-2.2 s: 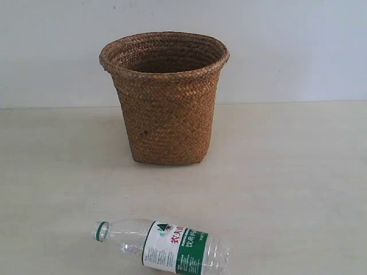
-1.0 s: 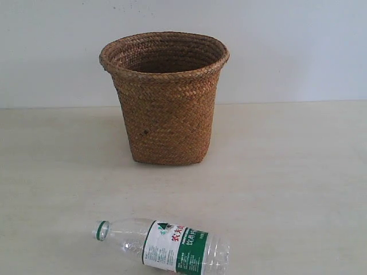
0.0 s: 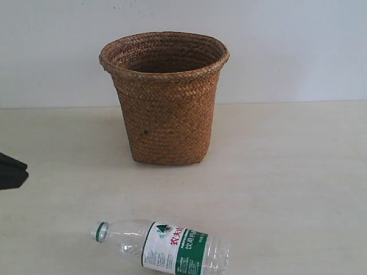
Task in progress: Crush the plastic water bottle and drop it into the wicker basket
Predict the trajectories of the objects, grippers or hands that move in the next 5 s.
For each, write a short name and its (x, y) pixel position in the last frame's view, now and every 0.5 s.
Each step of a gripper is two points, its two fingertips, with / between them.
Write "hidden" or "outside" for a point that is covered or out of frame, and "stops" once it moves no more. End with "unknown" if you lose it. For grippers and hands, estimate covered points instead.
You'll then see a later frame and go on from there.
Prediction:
clear plastic water bottle: (166, 247) (166, 247) (166, 247) (166, 247) (166, 247) (166, 247) (166, 248) (169, 228) (169, 225) stops
robot's left gripper: (21, 174)/(21, 178) (76, 184)/(71, 215) (97, 210)/(89, 239) (102, 205)/(92, 242) (110, 217)/(97, 254) (110, 215)/(99, 248) (109, 222)/(99, 250) (107, 223)/(104, 247) (107, 217)/(104, 241) (108, 214)/(103, 237) (108, 214)/(103, 237)

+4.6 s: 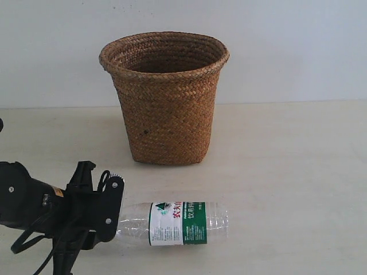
clear plastic water bottle: (169, 223) (169, 223) (169, 223) (169, 221) (169, 219) (169, 218) (169, 217) stops
robot's right gripper: outside outside outside outside (220, 178)/(220, 178) (199, 208)/(199, 208) (190, 207)/(190, 207) (197, 207)/(198, 207) (194, 211)/(195, 211) (194, 218)/(195, 218) (194, 212)/(194, 212)

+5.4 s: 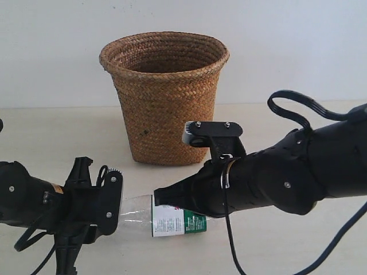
clear plastic water bottle: (168, 215) (168, 215) (168, 215) (167, 214) (167, 216) (167, 215) (168, 215) (168, 210) (170, 203) (177, 184) (216, 206)
robot's left gripper: (107, 208)/(104, 231) (107, 208)/(104, 231) (107, 208)/(104, 231) (107, 207)/(104, 229) (107, 209)/(104, 232) (107, 208)/(104, 231) (108, 209)/(105, 231) (108, 206)/(105, 229) (108, 201)/(106, 223) (111, 180)/(110, 204) (129, 195)/(126, 225)
robot's right gripper: (187, 198)/(188, 198) (170, 194)/(171, 194) (168, 205)/(168, 205) (162, 208)/(163, 208) (162, 216)/(162, 216) (169, 197)/(170, 197) (211, 162)/(212, 162) (309, 173)/(310, 173) (304, 193)/(305, 193) (313, 186)/(313, 186) (317, 183)/(318, 183)

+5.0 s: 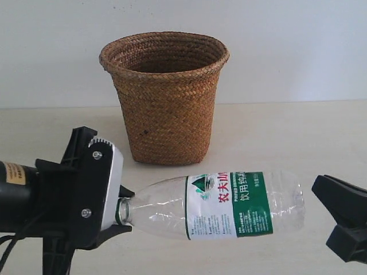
clear plastic water bottle: (216, 206) (212, 194) (208, 182) (202, 179) (183, 206) (189, 156) (176, 74) hidden hidden hidden hidden
robot's left gripper: (129, 195)/(126, 225) (84, 209)/(80, 243) (103, 180)/(102, 212) (108, 197)/(112, 230) (99, 242)/(93, 273) (97, 80)/(102, 110) (99, 90)/(100, 118) outside/(100, 15) (49, 46)/(74, 88) (77, 140)/(79, 142) (144, 158)/(147, 160)

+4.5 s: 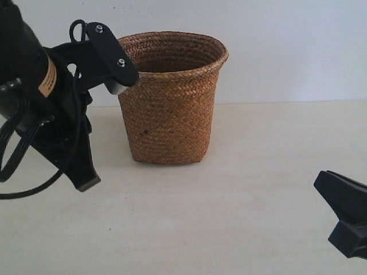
robot's left gripper: (77, 140)/(79, 142) (144, 158)/(147, 160) (150, 155)/(153, 158) (58, 67)/(60, 67) outside outside outside outside stops
robot's right gripper: (319, 178)/(320, 178) (319, 178)/(320, 178) (319, 178)/(320, 178) (320, 178)/(321, 178) (320, 178)/(321, 178) (321, 176)/(322, 176) (321, 176)/(322, 176) (321, 176)/(322, 176) (321, 175)/(322, 175) (322, 175)/(323, 175) outside

